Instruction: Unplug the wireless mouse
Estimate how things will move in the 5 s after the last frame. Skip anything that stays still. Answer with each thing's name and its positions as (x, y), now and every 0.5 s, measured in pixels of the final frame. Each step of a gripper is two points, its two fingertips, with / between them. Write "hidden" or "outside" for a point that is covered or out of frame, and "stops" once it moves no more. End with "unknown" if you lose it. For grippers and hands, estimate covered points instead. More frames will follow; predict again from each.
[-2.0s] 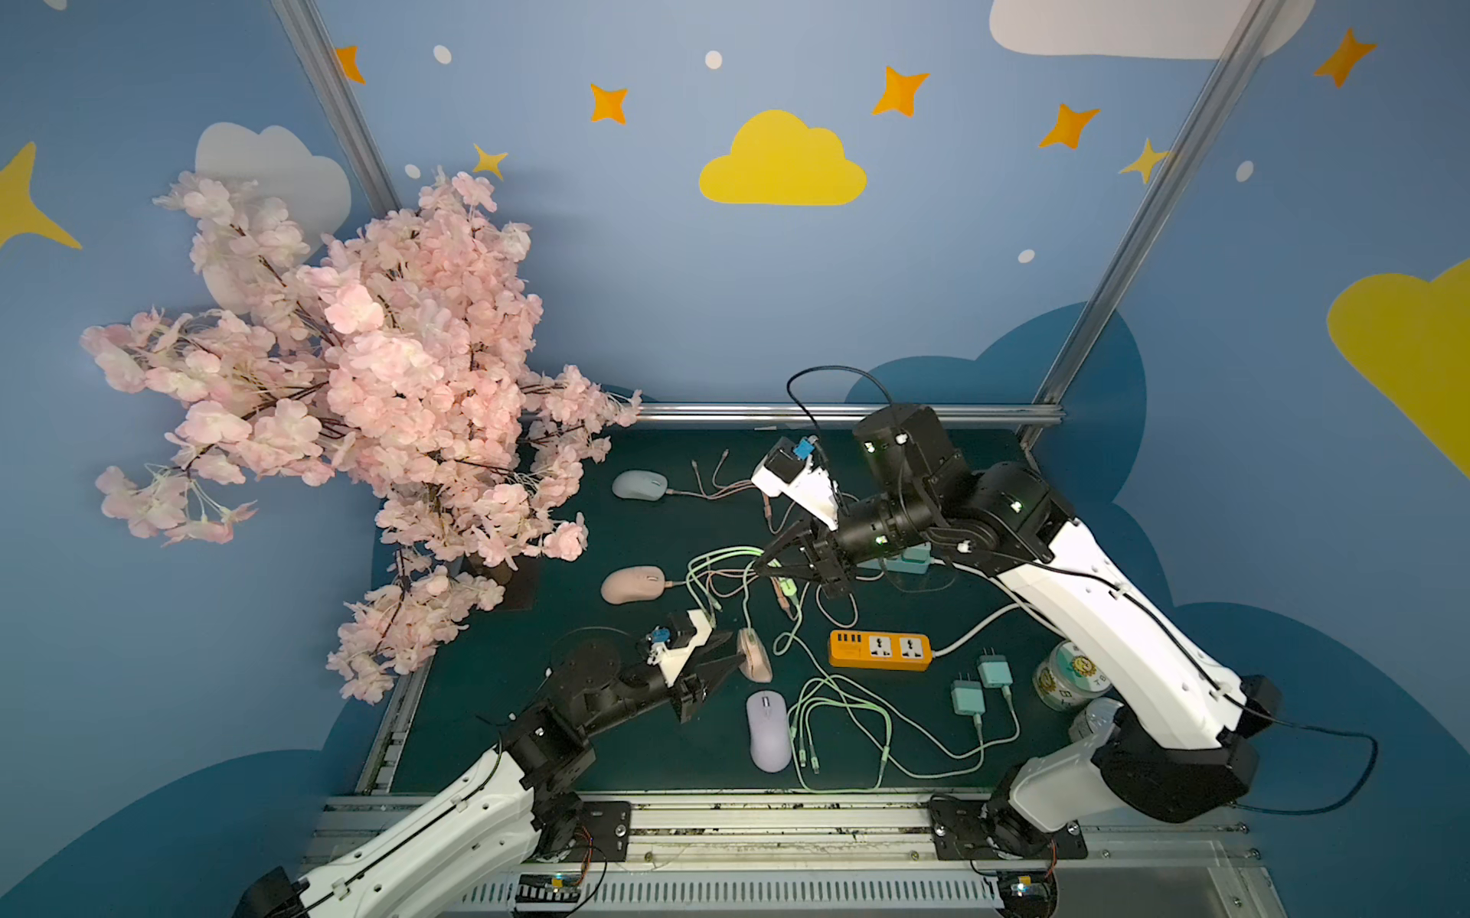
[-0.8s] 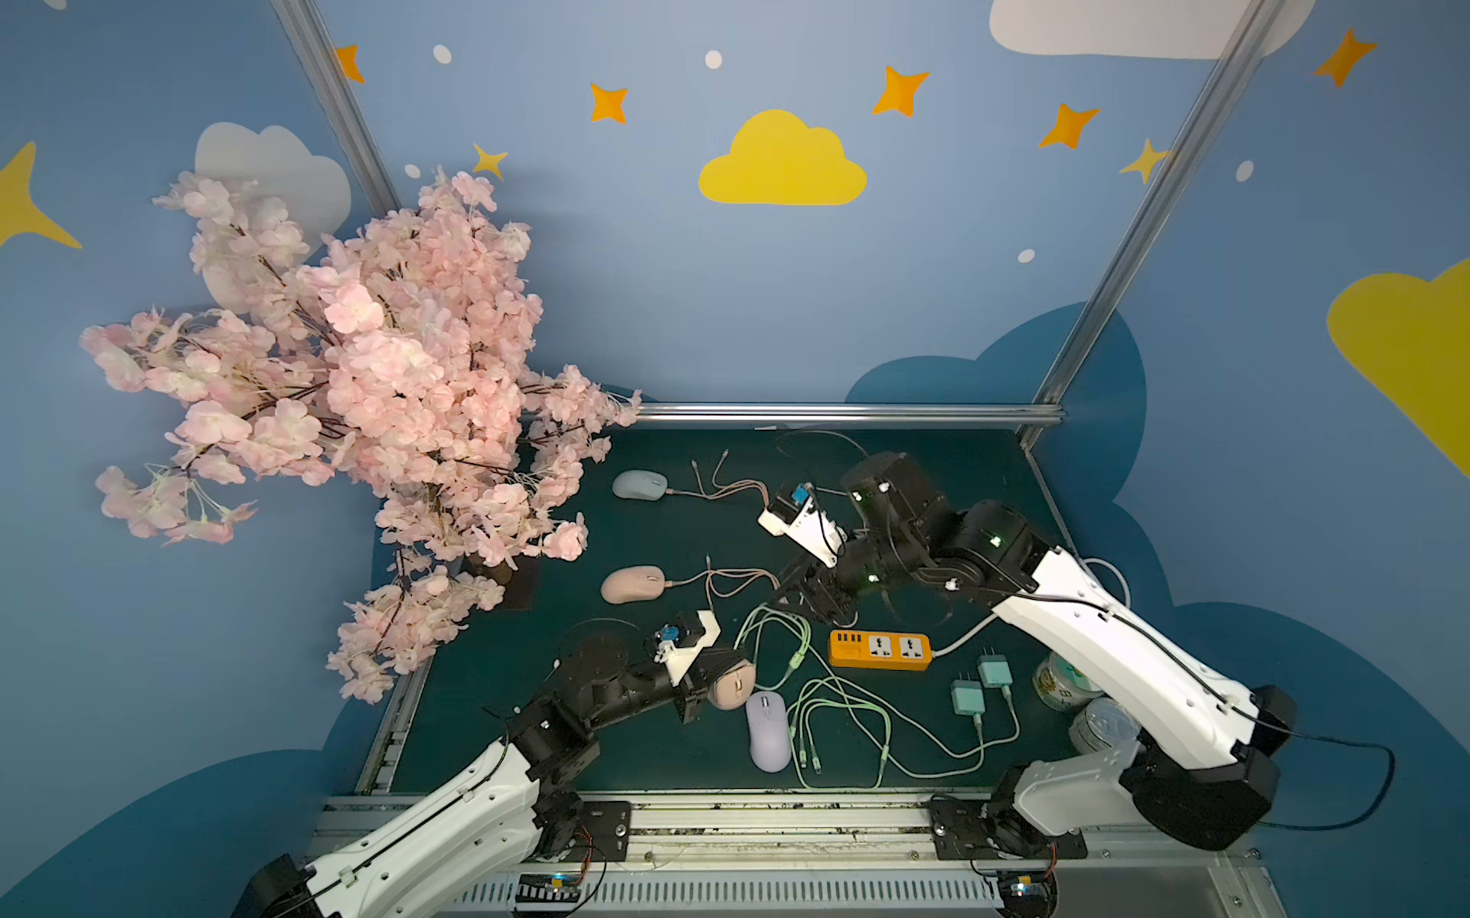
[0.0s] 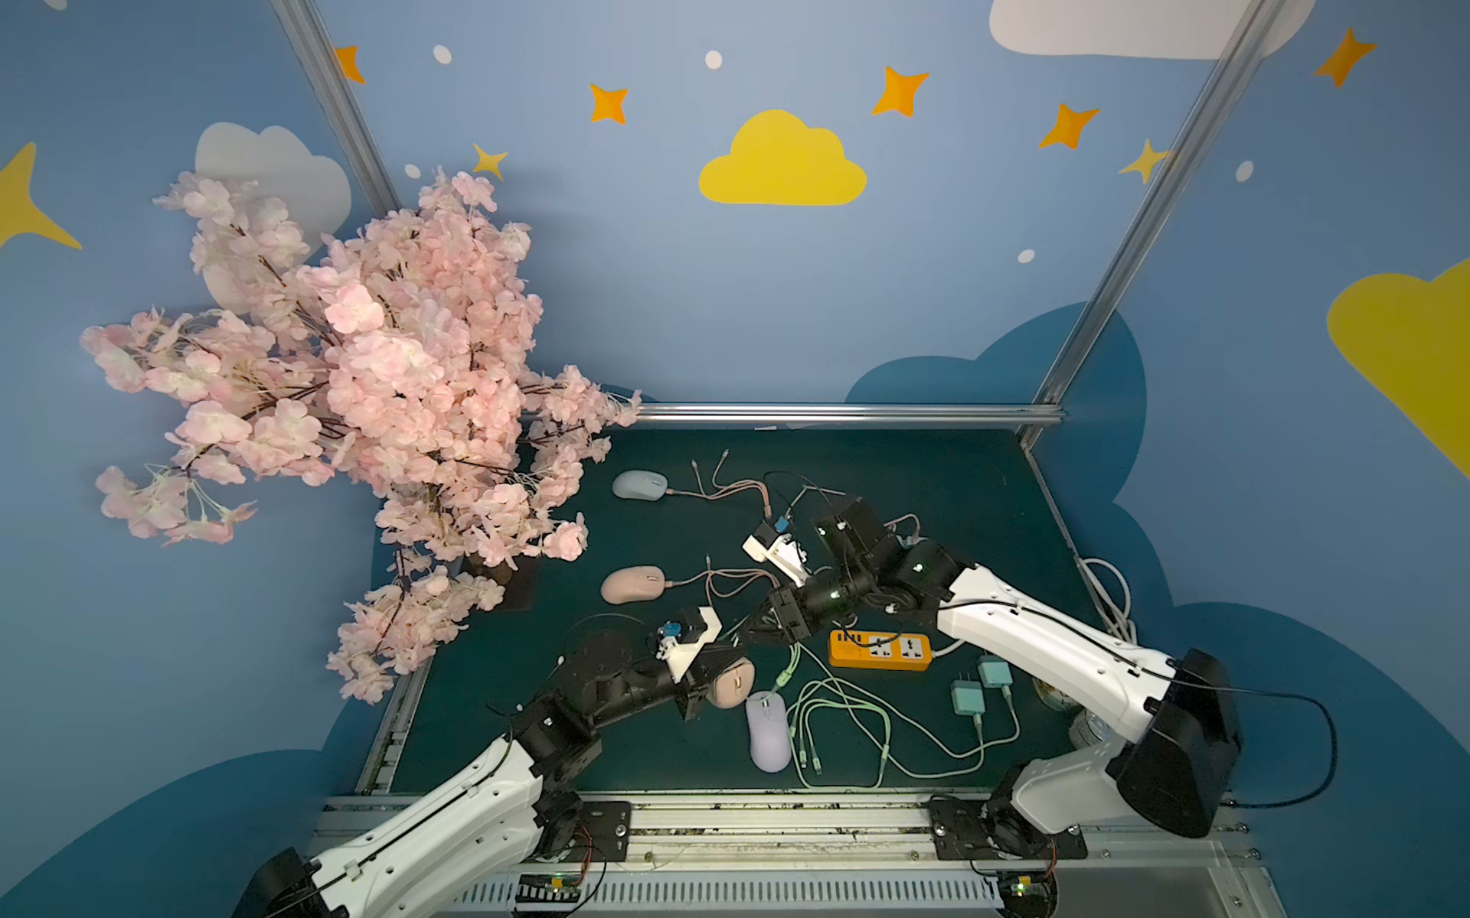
pink wireless mouse: (728, 682) (732, 678) (743, 652) (751, 641) (752, 633) (742, 631) (731, 629) (726, 629) (724, 631) (732, 631) (741, 629)
light green charging cable: (804, 666) (800, 656) (799, 651) (798, 644) (796, 639) (791, 637) (787, 634) (786, 633) (786, 636) (794, 640) (797, 642)
left gripper: (742, 654)/(721, 686) (745, 649)/(727, 681) (751, 643)/(757, 663) (750, 635)/(762, 660) (746, 631)/(762, 660) (736, 639)/(753, 665) (726, 647)/(744, 669) (724, 637)/(746, 662) (721, 636)/(744, 661) (726, 629)/(748, 659) (732, 627)/(755, 657)
right gripper: (746, 624)/(758, 633) (745, 613)/(754, 624) (742, 604)/(751, 618) (740, 594)/(750, 608) (736, 585)/(746, 598) (724, 577)/(736, 590) (713, 569)/(726, 581) (708, 565)/(721, 576) (727, 562)/(736, 576) (735, 594)/(748, 606) (737, 590)/(753, 604)

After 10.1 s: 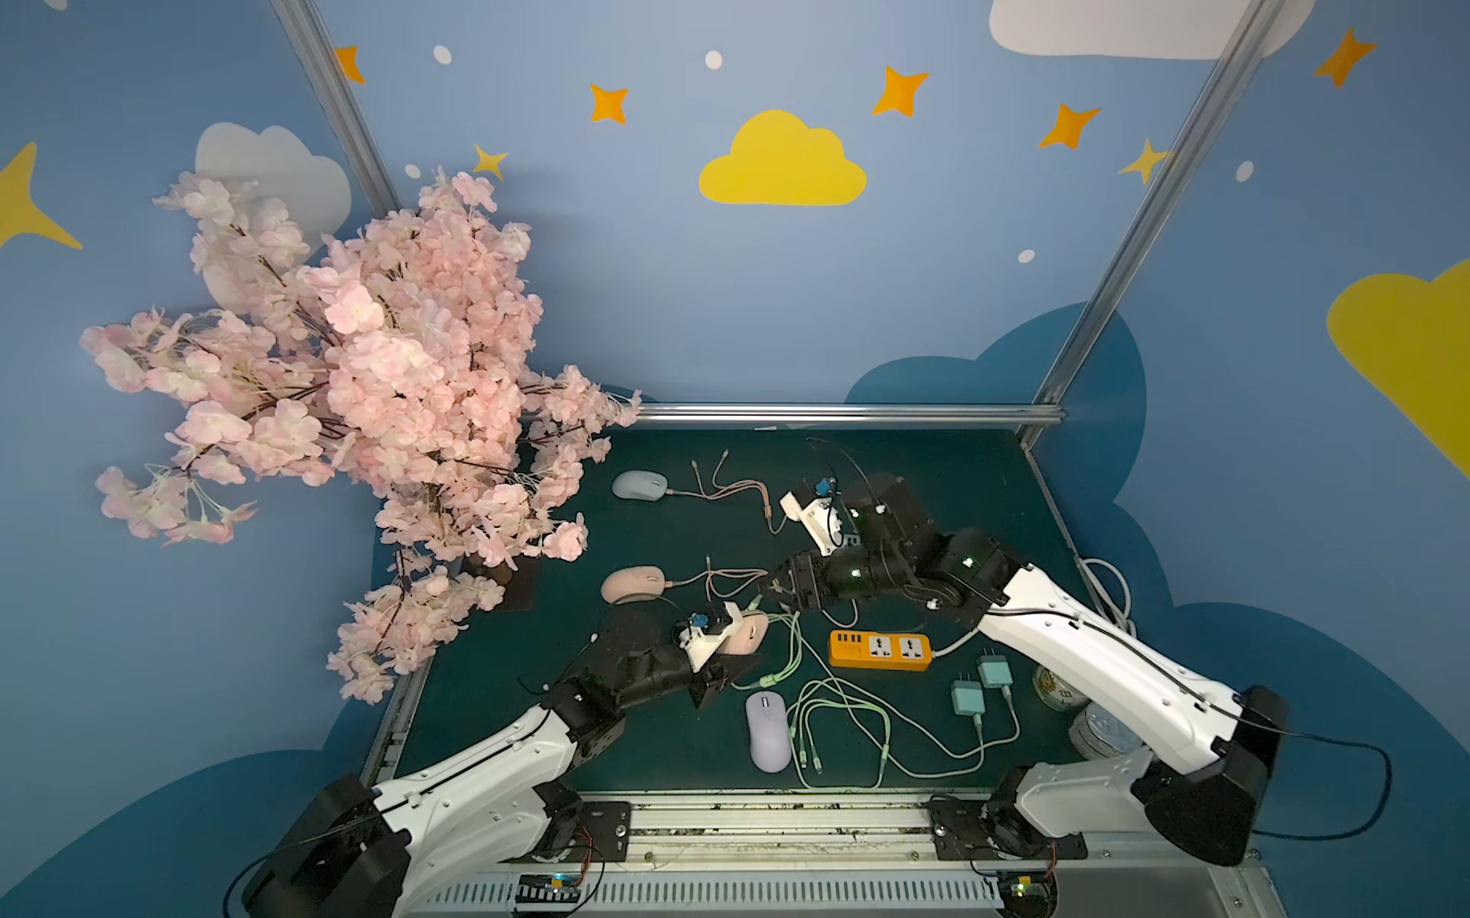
pink wireless mouse: (744, 633) (747, 636) (748, 638) (746, 638) (753, 636) (722, 618) (694, 660) (682, 695) (684, 710) stops
left gripper: (742, 627)/(756, 656) (745, 629)/(758, 659) (746, 631)/(758, 661) (744, 631)/(758, 661) (749, 629)/(761, 659) (717, 611)/(738, 642) (689, 658)/(708, 674) (687, 688)/(692, 711) (701, 682)/(696, 710) (680, 656)/(680, 684) (719, 606)/(719, 636)
right gripper: (763, 585)/(772, 599) (769, 585)/(778, 599) (766, 594)/(775, 608) (758, 594)/(767, 608) (765, 589)/(774, 605) (781, 601)/(791, 615) (788, 601)/(800, 622) (811, 597)/(819, 630) (826, 588)/(831, 627) (826, 586)/(833, 621) (820, 571)/(827, 599)

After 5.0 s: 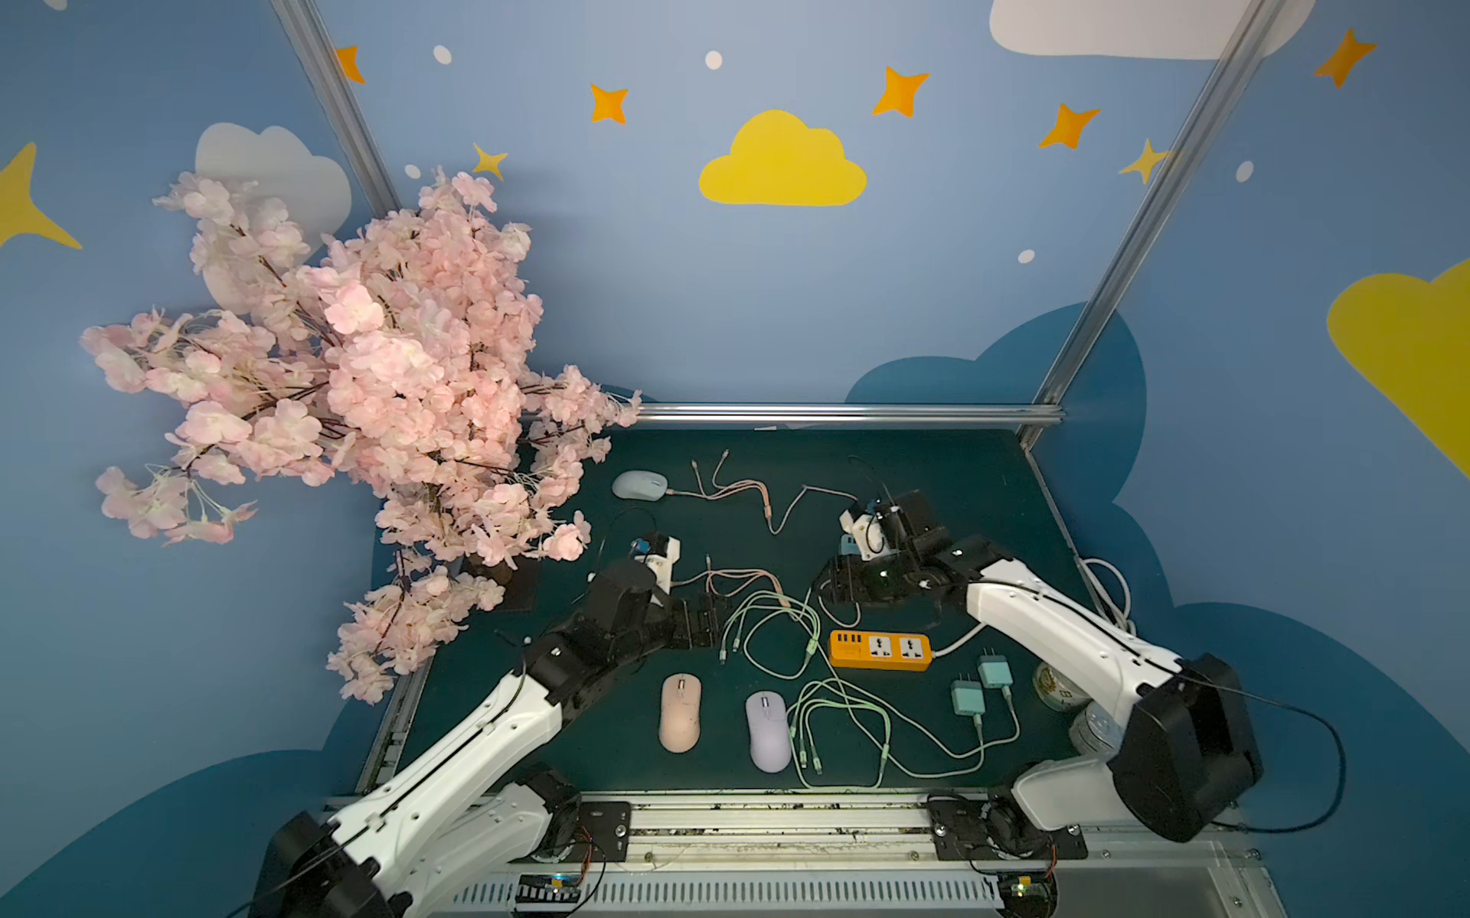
teal USB charger: hidden (887, 546) (887, 546) (887, 546) (886, 546) (884, 541) (884, 537) (886, 542) (891, 555) (893, 605) (900, 592)
left gripper: (719, 606)/(719, 636) (786, 574)/(779, 599) (831, 542)/(820, 565) (855, 549)/(843, 567) (855, 548)/(843, 566) (857, 542)/(841, 560) (857, 542)/(841, 560) (857, 542)/(841, 560) (859, 542)/(843, 560) (854, 550)/(843, 570) (784, 568)/(775, 593)
right gripper: (820, 571)/(827, 599) (882, 560)/(887, 590) (877, 535)/(882, 560) (874, 532)/(879, 555) (869, 528)/(873, 550) (872, 525)/(875, 544) (870, 523)/(872, 542) (872, 527)/(874, 546) (882, 537)/(884, 558) (890, 565)/(894, 591) (856, 559)/(862, 585)

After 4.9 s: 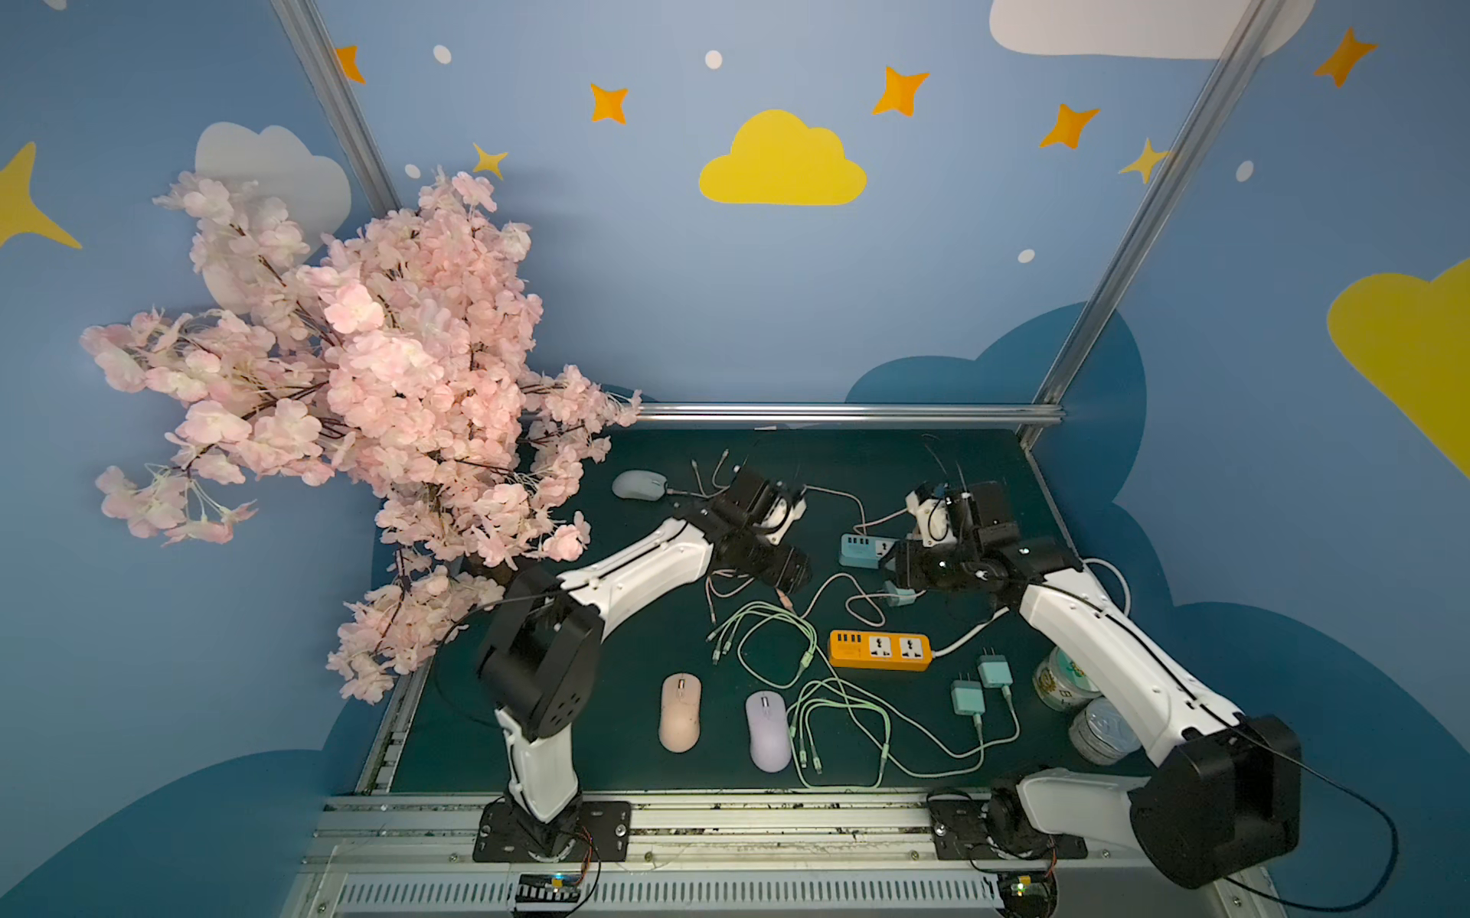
pink wireless mouse: hidden hidden hidden (659, 588) (721, 594) (720, 593) (715, 589) (720, 578) (727, 582) (730, 564) (731, 549)
pink charging cable: (797, 597) (797, 597) (797, 597) (804, 597) (822, 597) (819, 595) (814, 587) (808, 580) (799, 582) (796, 571) (795, 559)
left gripper: (806, 567)/(795, 590) (696, 574)/(696, 608) (683, 587)/(679, 620) (689, 597)/(687, 627) (724, 604)/(735, 627) (723, 602)/(735, 623) (718, 596)/(735, 616) (720, 587)/(741, 610) (725, 589)/(744, 612) (727, 572)/(747, 593) (728, 557)/(748, 578)
right gripper: (884, 558)/(889, 585) (742, 565)/(753, 583) (720, 577)/(732, 592) (723, 574)/(733, 585) (760, 546)/(769, 555) (757, 545)/(766, 554) (750, 538)/(759, 548) (740, 530)/(749, 539) (741, 524)/(750, 533) (740, 498)/(750, 508) (742, 478)/(751, 487)

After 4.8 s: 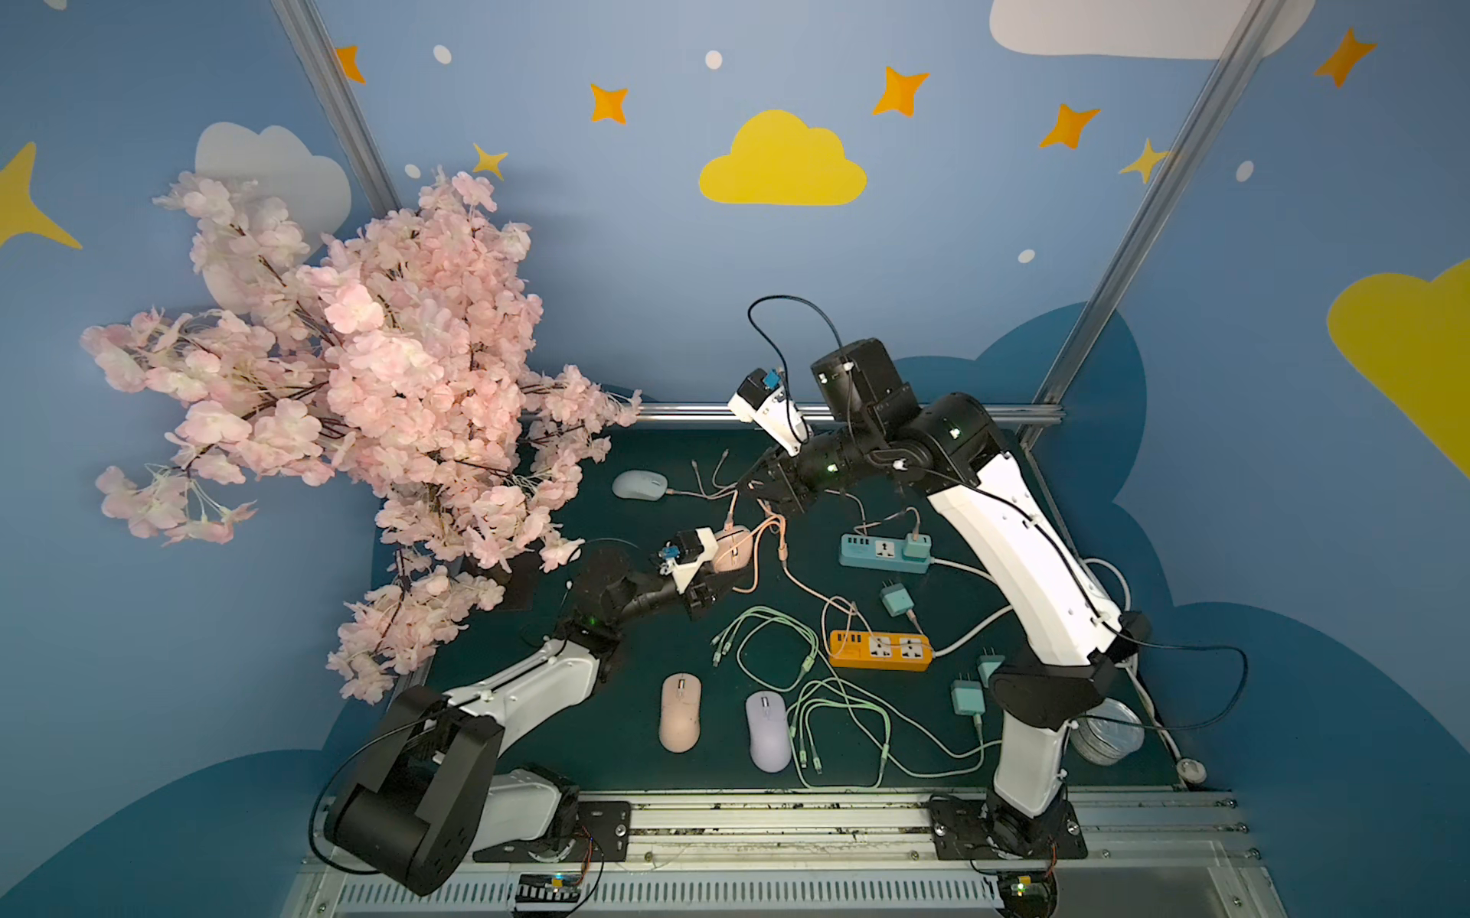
pink wireless mouse: (730, 551) (733, 546) (726, 563) (690, 566) (652, 587) (656, 614) stops
pink charging cable: (795, 562) (795, 555) (803, 533) (792, 551) (779, 598) stops
teal USB charger: (916, 546) (916, 546) (916, 546) (916, 546) (916, 546) (916, 546) (916, 546) (916, 546) (916, 546) (921, 516) (926, 489)
left gripper: (728, 560)/(749, 581) (728, 553)/(746, 576) (720, 568)/(738, 593) (686, 575)/(705, 593) (661, 587)/(666, 607) (672, 603)/(663, 631) (669, 597)/(667, 623) (749, 550)/(744, 573) (851, 514)/(840, 535) (869, 529)/(857, 549) (868, 535)/(855, 553)
right gripper: (740, 482)/(749, 491) (744, 473)/(753, 482) (754, 441)/(763, 450) (750, 465)/(760, 477) (780, 527)/(792, 550) (872, 529)/(877, 557) (899, 535)/(903, 560) (903, 532)/(907, 555) (906, 528)/(912, 549) (912, 500)/(918, 521) (919, 475)/(923, 496)

